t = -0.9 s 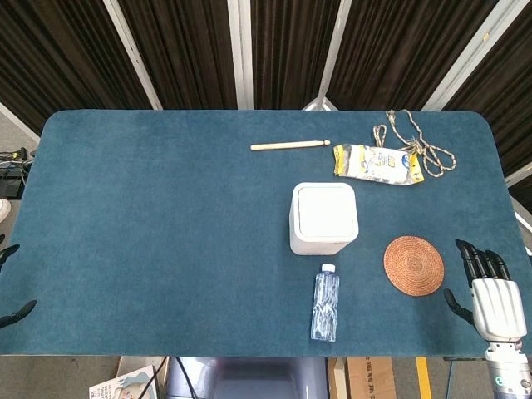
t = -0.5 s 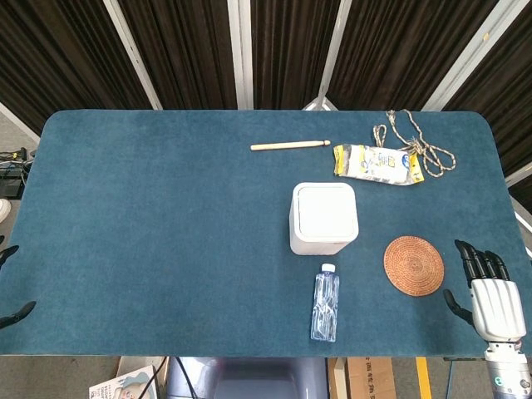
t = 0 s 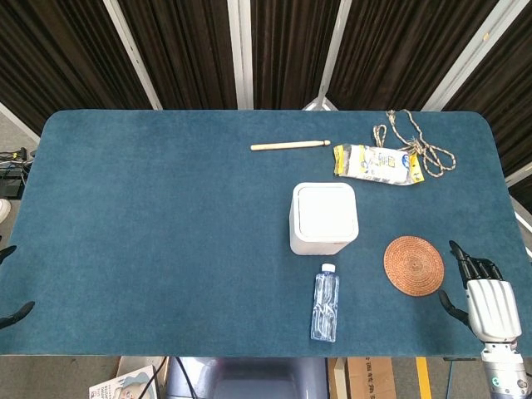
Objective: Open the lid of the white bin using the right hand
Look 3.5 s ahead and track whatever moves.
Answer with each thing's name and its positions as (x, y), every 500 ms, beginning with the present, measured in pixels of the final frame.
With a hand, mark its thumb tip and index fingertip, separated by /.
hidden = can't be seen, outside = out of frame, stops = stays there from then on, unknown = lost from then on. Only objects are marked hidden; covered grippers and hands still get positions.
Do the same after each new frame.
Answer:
right robot hand: (441, 291)/(451, 241) (423, 277)/(412, 235) (400, 264)/(375, 229) (371, 256)/(345, 225) (357, 254)/(332, 227) (356, 249)/(334, 220) (392, 252)/(388, 211) (428, 268)/(435, 221)

